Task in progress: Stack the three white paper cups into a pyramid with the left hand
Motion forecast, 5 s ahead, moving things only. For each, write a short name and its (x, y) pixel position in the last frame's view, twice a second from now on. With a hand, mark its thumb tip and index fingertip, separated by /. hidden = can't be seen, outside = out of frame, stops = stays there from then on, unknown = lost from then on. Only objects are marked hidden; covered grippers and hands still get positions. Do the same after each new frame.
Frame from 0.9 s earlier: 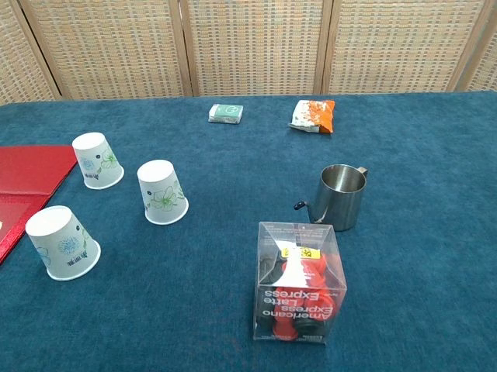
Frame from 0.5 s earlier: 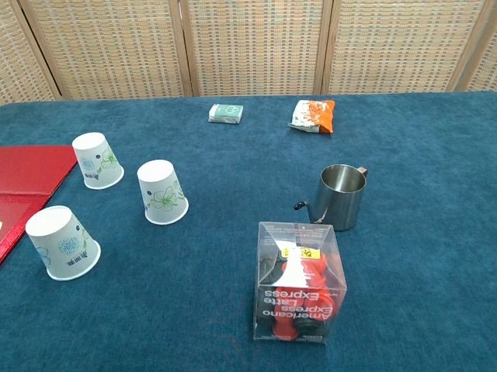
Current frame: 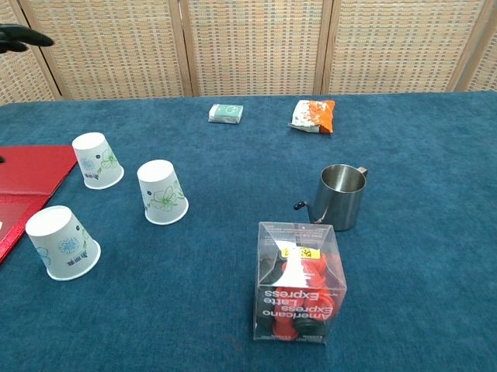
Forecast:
white paper cup with floral print: (163, 192) (163, 192) (162, 193) (156, 192) (141, 212) (124, 232) (112, 244) (101, 245) stops
white paper cup with floral print: (63, 243) (63, 243) (63, 243) (63, 243) (63, 243) (63, 243) (62, 243) (50, 243) stops
left robot hand: (3, 160)/(53, 43) (108, 189)/(144, 113) (154, 199)/(174, 155) (154, 198)/(164, 164) (132, 221)/(149, 183) (110, 240)/(133, 203) (97, 251)/(123, 215) (85, 253)/(113, 217) (74, 236)/(141, 148) (68, 176)/(107, 103) (79, 160)/(103, 106)

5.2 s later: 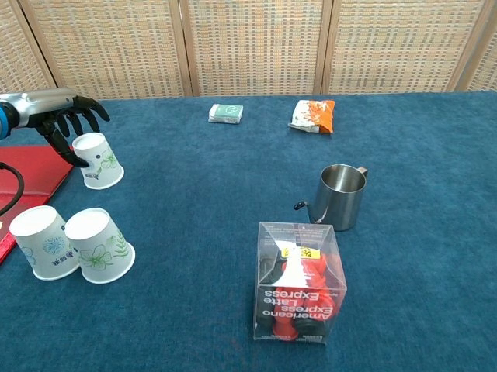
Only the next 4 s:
white paper cup with floral print: (98, 161) (99, 160) (105, 140) (77, 131) (54, 184) (50, 190) (52, 195) stops
left robot hand: (88, 165)/(109, 120) (96, 160)/(105, 135) (101, 140)/(109, 114) (62, 133)/(89, 95) (33, 187)/(70, 147) (30, 194)/(67, 156) (31, 202)/(68, 164) (13, 198)/(92, 105) outside

